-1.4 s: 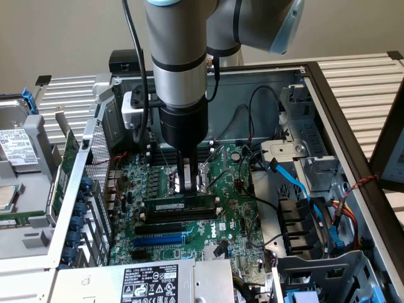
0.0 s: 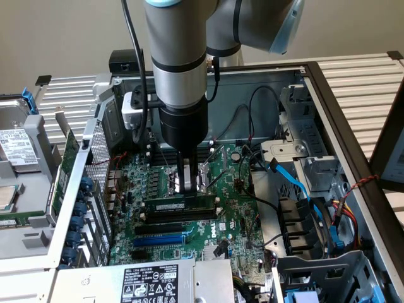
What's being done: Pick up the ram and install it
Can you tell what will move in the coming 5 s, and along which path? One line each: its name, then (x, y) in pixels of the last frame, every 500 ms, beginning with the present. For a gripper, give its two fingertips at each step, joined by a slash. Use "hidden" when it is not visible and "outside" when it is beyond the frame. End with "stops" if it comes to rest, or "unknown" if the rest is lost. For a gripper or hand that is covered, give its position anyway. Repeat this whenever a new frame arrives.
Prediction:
black robot gripper: (190, 204)/(190, 201) (190, 204)/(190, 201) (190, 205)/(190, 201) (190, 205)/(190, 202) (190, 205)/(190, 202) (190, 206)/(190, 203) (190, 206)/(190, 203) (190, 206)/(190, 203) (190, 207)/(190, 204) (190, 209)/(190, 203) (190, 212)/(189, 201)

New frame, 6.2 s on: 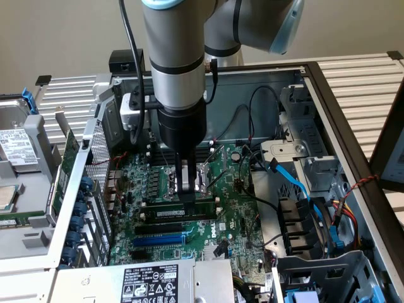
black robot gripper: (189, 210)/(188, 198) (188, 208)/(187, 198) (187, 206)/(187, 198) (186, 205)/(186, 197) (186, 203)/(185, 197) (184, 202)/(183, 198) (182, 201)/(181, 199) stops

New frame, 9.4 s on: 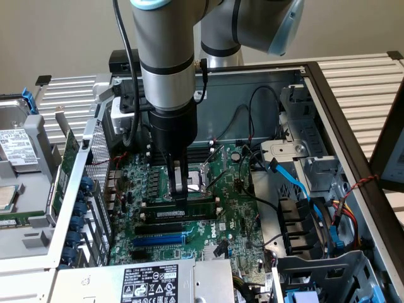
black robot gripper: (181, 208)/(181, 205) (181, 208)/(181, 205) (181, 208)/(181, 205) (181, 208)/(181, 205) (181, 209)/(181, 206) (181, 206)/(181, 203) (181, 202)/(181, 199) stops

